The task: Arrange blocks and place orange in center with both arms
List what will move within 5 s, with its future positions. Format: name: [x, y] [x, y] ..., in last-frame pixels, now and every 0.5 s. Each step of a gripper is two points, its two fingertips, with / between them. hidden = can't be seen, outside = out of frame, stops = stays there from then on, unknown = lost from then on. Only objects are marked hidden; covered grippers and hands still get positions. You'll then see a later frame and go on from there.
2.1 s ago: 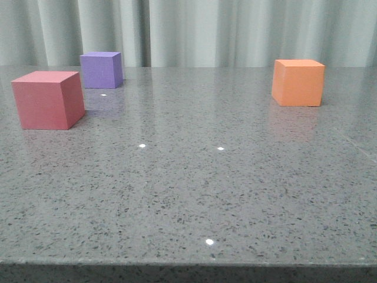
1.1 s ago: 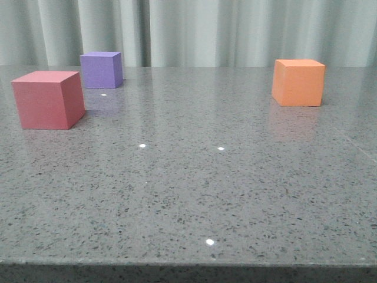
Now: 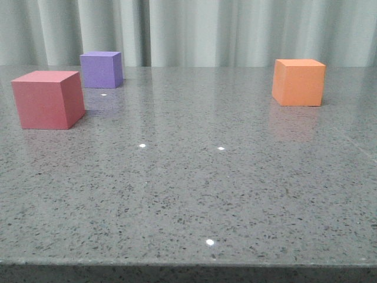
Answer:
orange block: [299, 82] [299, 82] [299, 82] [301, 82] [273, 81] [224, 80] [175, 79] [162, 81] stops
right gripper: outside [340, 19]/[376, 25] [291, 40]/[341, 45] [281, 64]/[329, 63] [252, 74]/[297, 71] [203, 73]/[246, 72] [154, 72]/[196, 73] outside outside outside outside

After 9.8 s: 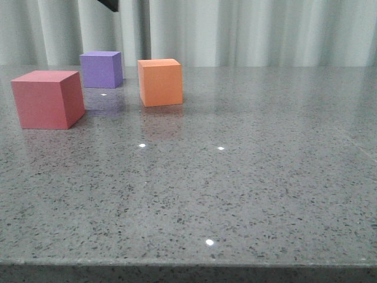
orange block: [160, 82] [160, 82] [160, 82] [160, 81] [148, 68] [102, 16] [73, 23] [78, 58] [82, 71] [84, 78] [83, 80]
left gripper: [116, 11]/[173, 0] [126, 47]/[183, 39] [131, 74]/[185, 68] [133, 83]/[184, 80] [127, 69]/[170, 69] [76, 11]/[125, 15] [46, 15]/[98, 23] [53, 50]/[101, 59] [58, 64]/[104, 72] [60, 71]/[105, 80] [55, 71]/[111, 74]

